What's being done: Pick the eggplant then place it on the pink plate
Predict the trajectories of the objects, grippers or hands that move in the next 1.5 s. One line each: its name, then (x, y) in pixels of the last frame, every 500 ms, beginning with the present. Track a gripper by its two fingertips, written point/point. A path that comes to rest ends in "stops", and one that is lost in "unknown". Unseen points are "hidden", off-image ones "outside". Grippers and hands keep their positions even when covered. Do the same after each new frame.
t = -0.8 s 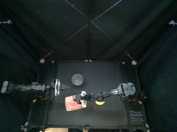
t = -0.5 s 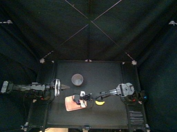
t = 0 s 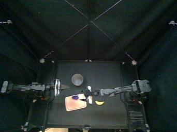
purple eggplant: (75, 98) (77, 101) (77, 100) (78, 99)
right gripper: (80, 100)/(81, 92) (98, 93)/(98, 87) (102, 93)/(102, 86) (105, 92)/(105, 85)

